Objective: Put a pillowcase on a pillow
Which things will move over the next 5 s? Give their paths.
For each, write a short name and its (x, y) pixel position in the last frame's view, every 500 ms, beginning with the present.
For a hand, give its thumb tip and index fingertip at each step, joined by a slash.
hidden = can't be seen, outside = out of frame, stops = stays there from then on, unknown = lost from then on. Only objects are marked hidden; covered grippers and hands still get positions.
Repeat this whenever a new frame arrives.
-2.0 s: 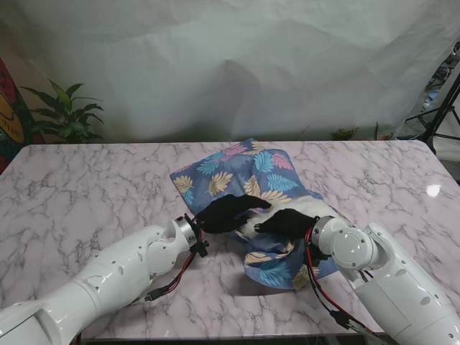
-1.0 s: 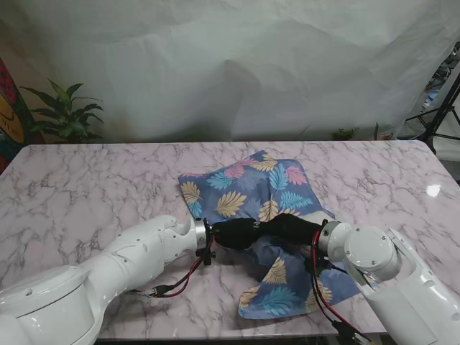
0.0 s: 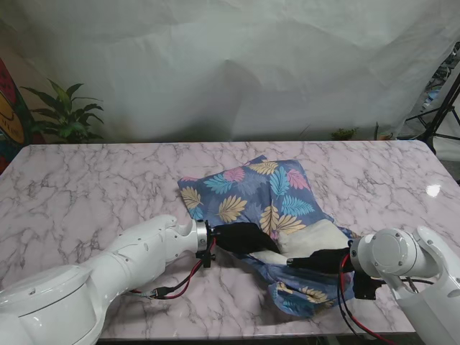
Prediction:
blue leaf-patterned pillowcase: (272, 230) (276, 234) (280, 236) (283, 234) (282, 231) (281, 231) (280, 231) (277, 231) (277, 231) (273, 228) (265, 222)
white pillow: (284, 226) (285, 226) (289, 227) (289, 226) (285, 227) (283, 228) (282, 228) (280, 229) (280, 228) (276, 225) (268, 220)
left robot hand: (262, 251)/(279, 252) (263, 252)/(280, 253) (267, 254)/(283, 254) (267, 254)/(283, 254) (265, 253)/(281, 252) (263, 251)/(277, 248) (269, 250)/(283, 242) (276, 247)/(292, 235) (279, 247)/(290, 229) (277, 246)/(286, 228) (272, 243)/(279, 225)
right robot hand: (287, 262)/(305, 269) (300, 267)/(316, 273) (318, 271)/(335, 275) (319, 256)/(339, 259) (294, 223)/(314, 230) (272, 211)/(290, 223) (269, 213)/(281, 222) (282, 220)/(293, 207) (299, 240)/(308, 220) (299, 244)/(310, 223) (289, 251)/(296, 238)

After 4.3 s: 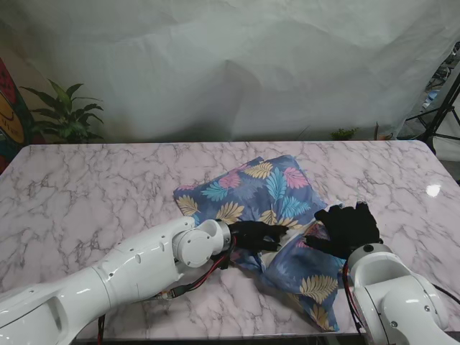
blue leaf-patterned pillowcase: (275, 230) (270, 224) (249, 221) (240, 220) (234, 219) (233, 217) (233, 217) (233, 218) (234, 222) (231, 228) (225, 228)
white pillow: (278, 227) (272, 222) (256, 218) (249, 218) (244, 217) (242, 216) (241, 216) (241, 217) (241, 221) (239, 226) (234, 226)
left robot hand: (278, 248)/(288, 229) (274, 244)/(282, 226) (269, 244)/(272, 225) (265, 233)/(265, 215) (262, 225)/(261, 206) (263, 221)/(263, 203) (252, 205)/(256, 189) (247, 211)/(257, 189) (251, 221)/(261, 207) (254, 218)/(262, 213) (254, 204)/(261, 196)
right robot hand: (303, 239)/(316, 216) (292, 252)/(300, 237) (288, 237)/(292, 225) (285, 211)/(293, 199) (277, 197)/(289, 184) (261, 215)/(267, 198) (254, 221)/(259, 205) (264, 213)/(273, 198) (271, 222)/(280, 206) (267, 230)/(274, 216) (266, 229)/(267, 213)

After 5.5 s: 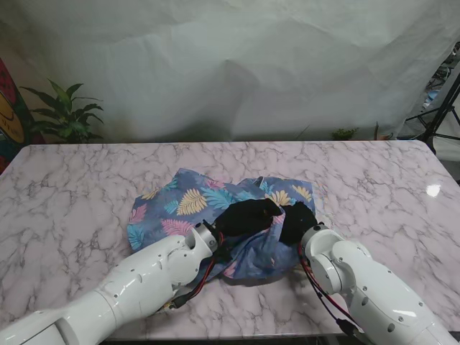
blue leaf-patterned pillowcase: (224, 227) (233, 225) (238, 223) (236, 223) (236, 223) (235, 223) (233, 222) stops
left robot hand: (272, 221)/(282, 213) (255, 233)/(272, 218) (243, 239)/(263, 219) (242, 228)/(255, 202) (236, 211)/(246, 178) (205, 220)/(215, 191) (192, 227)/(203, 199) (189, 216)/(193, 185) (186, 205)/(182, 172) (183, 215)/(176, 184) (183, 217)/(175, 187)
right robot hand: (272, 231)/(275, 211) (259, 222)/(266, 204) (251, 216)/(261, 200) (256, 220)/(263, 204) (259, 225)/(266, 210) (270, 224)/(279, 207) (273, 233)/(278, 216) (272, 221)/(279, 202) (271, 203)/(279, 181) (277, 203)/(285, 181) (279, 205)/(287, 184)

